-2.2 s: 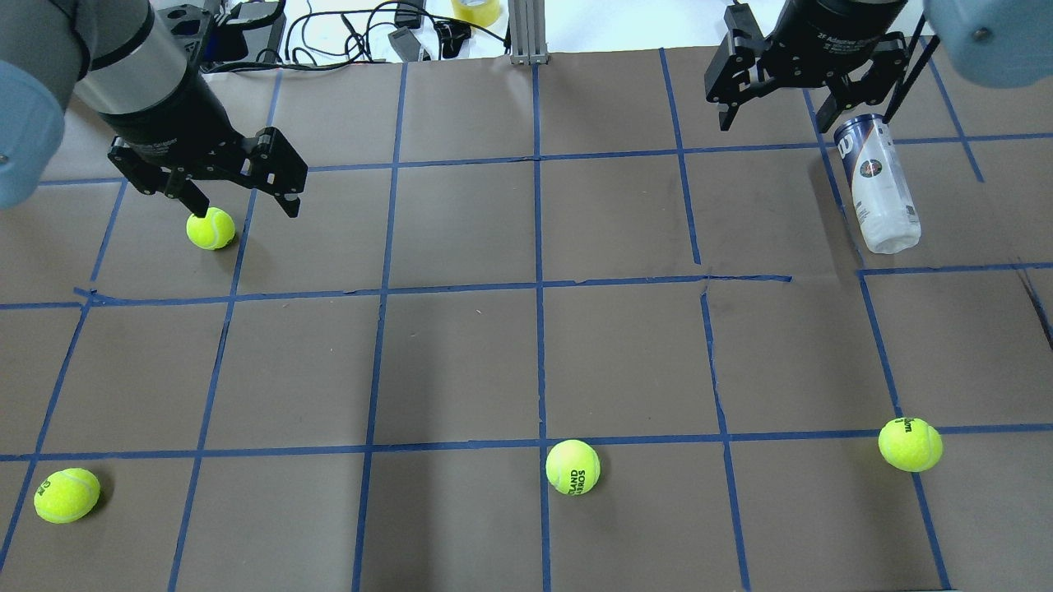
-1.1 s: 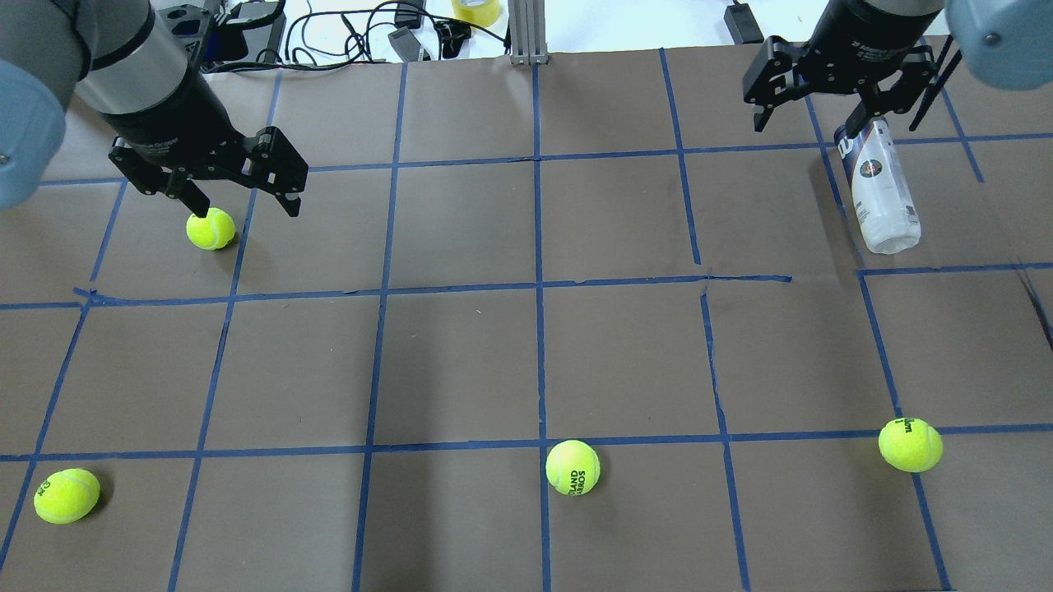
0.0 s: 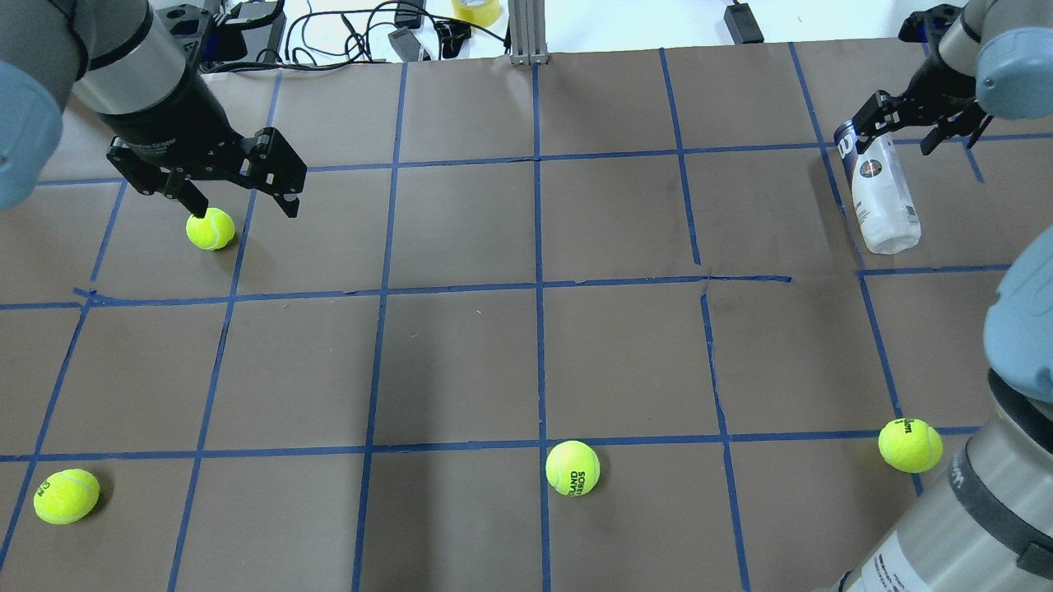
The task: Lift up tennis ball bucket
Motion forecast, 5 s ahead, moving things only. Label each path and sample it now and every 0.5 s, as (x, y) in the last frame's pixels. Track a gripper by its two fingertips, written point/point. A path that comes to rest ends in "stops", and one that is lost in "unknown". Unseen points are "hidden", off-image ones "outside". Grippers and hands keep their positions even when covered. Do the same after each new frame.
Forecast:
white and navy tennis ball can: (877, 183) (877, 183) (877, 183) (877, 183) (877, 183) (881, 176) (835, 155) (766, 134) (631, 141) (532, 177) (483, 215)
robot's left gripper: (209, 212)/(292, 210) (208, 212)/(292, 211) (205, 212)/(288, 209) (202, 212)/(286, 209) (201, 213)/(285, 211) (200, 211)/(284, 208) (198, 208)/(282, 206) (155, 201)/(240, 196) (141, 200)/(226, 195) (124, 200)/(209, 193) (114, 198)/(199, 196)
robot's right gripper: (863, 147)/(924, 147) (851, 165)/(907, 163) (846, 178)/(900, 176) (841, 187)/(894, 186) (844, 190)/(889, 188) (851, 184)/(888, 181) (837, 174)/(871, 161) (738, 155)/(761, 128) (611, 168)/(622, 133) (518, 212)/(520, 172) (471, 252)/(469, 211)

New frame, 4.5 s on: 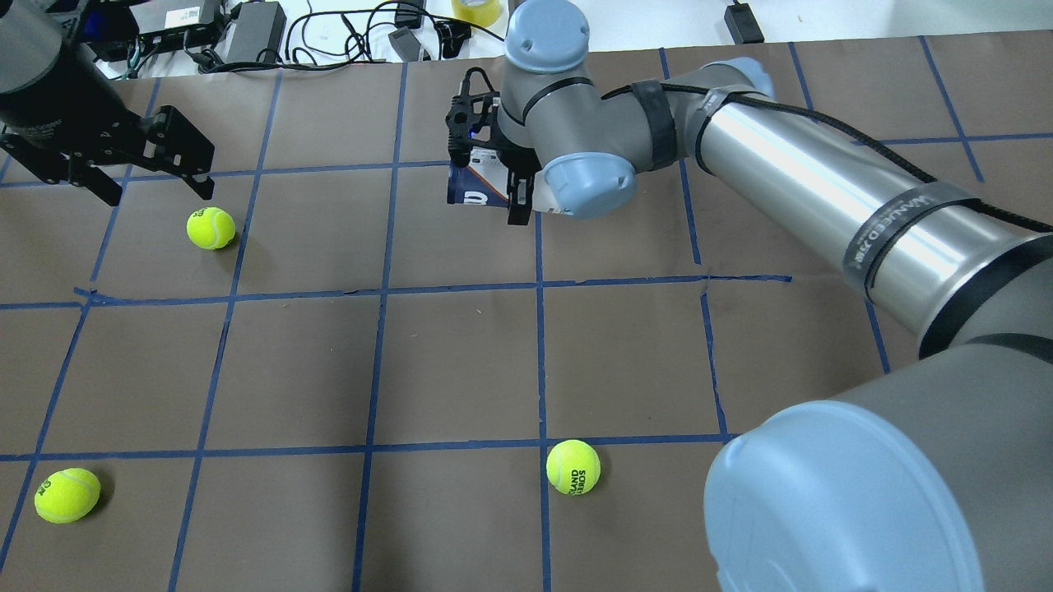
white and navy tennis ball can: (525, 179) (479, 218) (460, 236) (458, 244) stops
robot's left gripper: (122, 200)/(208, 193) (114, 198)/(199, 196) (114, 200)/(198, 198) (114, 201)/(199, 199) (117, 202)/(201, 200) (121, 206)/(205, 204) (137, 207)/(217, 204) (210, 219)/(277, 209) (289, 233)/(341, 220) (334, 238)/(378, 221) (361, 246)/(400, 222)
robot's right gripper: (514, 215)/(515, 175) (469, 254)/(466, 213) (454, 269)/(452, 228) (454, 272)/(453, 226) (455, 271)/(454, 219) (467, 247)/(469, 192) (540, 180)/(552, 120) (646, 113)/(678, 51) (680, 134)/(732, 80) (700, 126)/(778, 91) (708, 127)/(797, 113)

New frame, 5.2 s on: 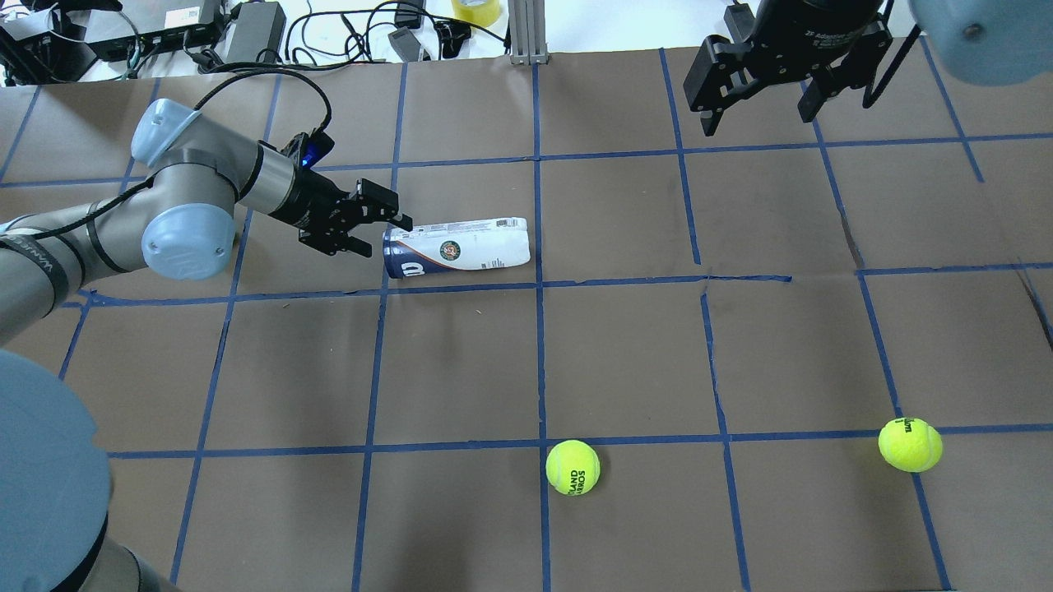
white and navy tennis ball can: (457, 247) (457, 248) (465, 243) (451, 223) (418, 202) (397, 192) (408, 192) (414, 192) stops
robot's left gripper: (373, 250)/(410, 226) (393, 259)/(429, 237) (407, 251)/(421, 242) (397, 214)/(406, 207) (380, 176)/(380, 176) (382, 156)/(382, 156) (405, 159)/(405, 159) (418, 167)/(418, 167) (402, 168)/(447, 164) (380, 141)/(448, 134) (275, 116)/(350, 111)
robot's right gripper: (709, 128)/(798, 116) (711, 130)/(803, 122) (714, 127)/(807, 127) (717, 128)/(811, 126) (718, 130)/(811, 128) (722, 128)/(815, 127) (730, 126)/(824, 126) stops

